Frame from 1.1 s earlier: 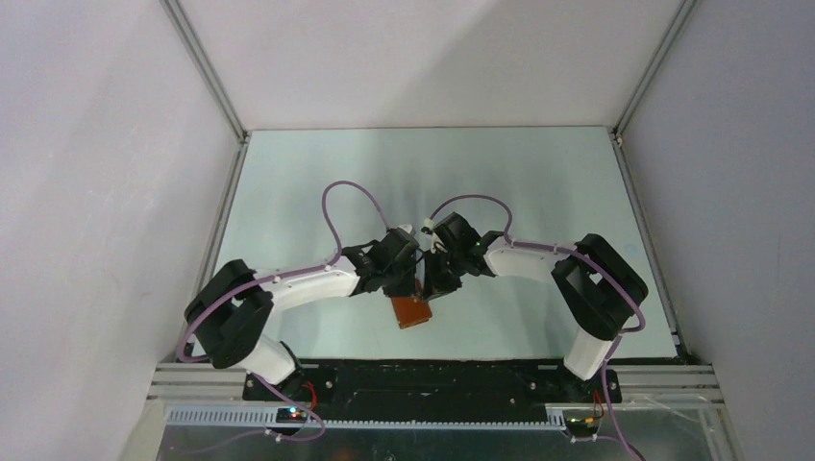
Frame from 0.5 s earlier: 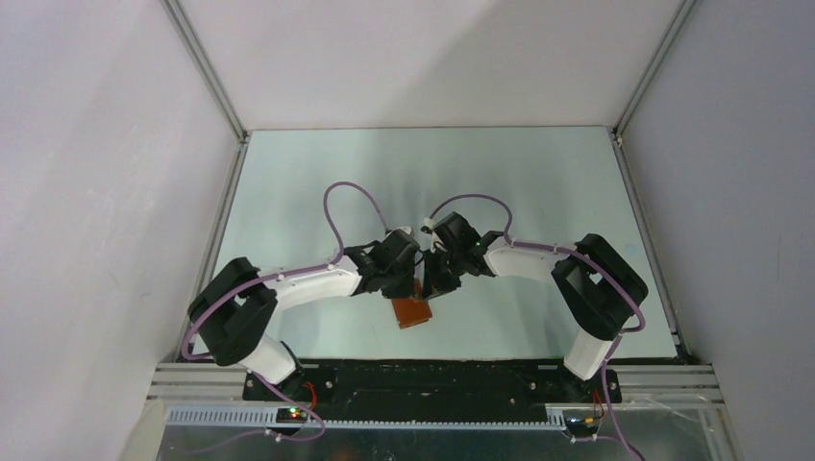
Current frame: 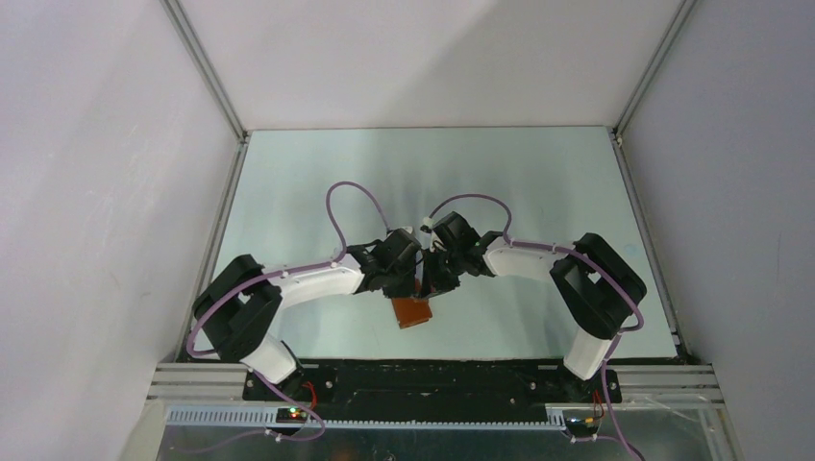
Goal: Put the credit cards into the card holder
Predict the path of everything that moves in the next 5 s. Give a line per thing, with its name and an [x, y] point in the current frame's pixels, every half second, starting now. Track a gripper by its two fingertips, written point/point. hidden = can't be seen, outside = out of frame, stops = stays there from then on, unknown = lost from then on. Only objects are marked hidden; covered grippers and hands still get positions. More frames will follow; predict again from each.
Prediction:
robot's left gripper: [414, 294]/[414, 294] [414, 295]/[414, 295] [411, 296]/[411, 296] [411, 297]/[411, 297] [412, 297]/[412, 297] [413, 299]/[413, 299] [413, 299]/[413, 299] [393, 298]/[418, 294] [373, 260]/[402, 248] [353, 250]/[380, 236] [305, 228]/[337, 213]
robot's right gripper: [420, 297]/[420, 297] [420, 297]/[420, 297] [419, 297]/[419, 297] [417, 298]/[417, 298] [417, 298]/[417, 298] [418, 300]/[418, 300] [419, 303]/[419, 303] [415, 303]/[415, 303] [416, 301]/[416, 301] [428, 296]/[435, 295] [451, 245]/[483, 245]

